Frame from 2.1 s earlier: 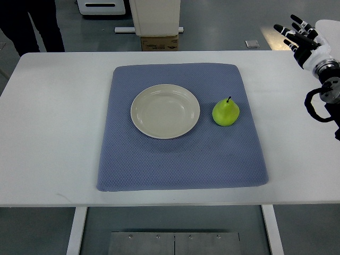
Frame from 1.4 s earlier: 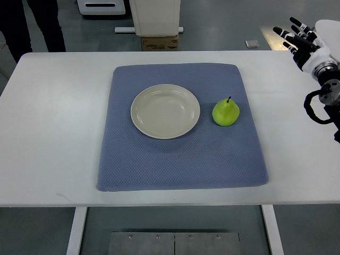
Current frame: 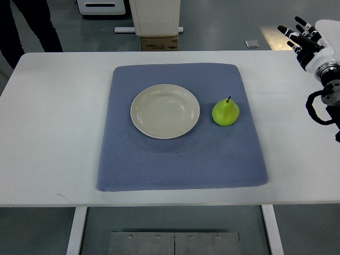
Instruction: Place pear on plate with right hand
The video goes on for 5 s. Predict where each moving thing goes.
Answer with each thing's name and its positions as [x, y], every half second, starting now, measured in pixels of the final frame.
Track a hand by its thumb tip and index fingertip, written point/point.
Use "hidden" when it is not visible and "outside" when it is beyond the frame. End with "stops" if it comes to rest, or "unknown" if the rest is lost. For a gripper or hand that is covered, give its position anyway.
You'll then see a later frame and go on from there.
right robot hand: [278, 27]/[295, 18] [263, 33]/[276, 18] [256, 47]/[265, 22] [250, 64]/[253, 30] [238, 88]/[239, 53] [228, 112]/[227, 78] [223, 118]/[222, 85] [223, 122]/[222, 90] [221, 125]/[219, 93] [218, 125]/[216, 94] [216, 125]/[214, 95]

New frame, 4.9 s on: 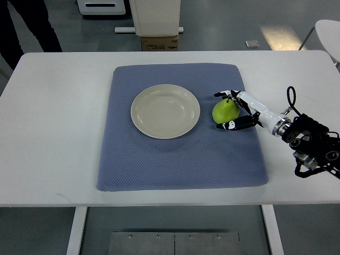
green pear: [226, 113] [225, 112] [226, 106] [236, 90] [260, 59] [246, 46] [195, 51] [159, 74] [167, 95] [172, 104] [173, 107]
right robot hand: [216, 126]/[214, 95] [216, 121]/[215, 94] [217, 114]/[216, 88] [226, 98]/[227, 71] [249, 67]/[251, 39] [235, 54]/[236, 26] [185, 60]/[184, 31] [149, 84]/[145, 55] [158, 104]/[154, 78] [163, 113]/[159, 87] [164, 116]/[159, 89]

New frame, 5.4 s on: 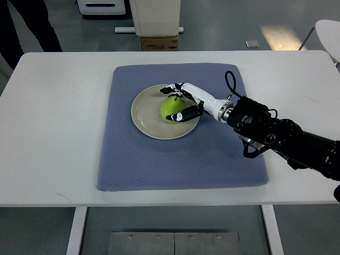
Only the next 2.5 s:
right robot hand: [166, 117]/[160, 91] [161, 104]/[155, 71] [159, 81]/[158, 45] [187, 54]/[196, 26] [236, 49]/[253, 38] [259, 54]/[276, 50]

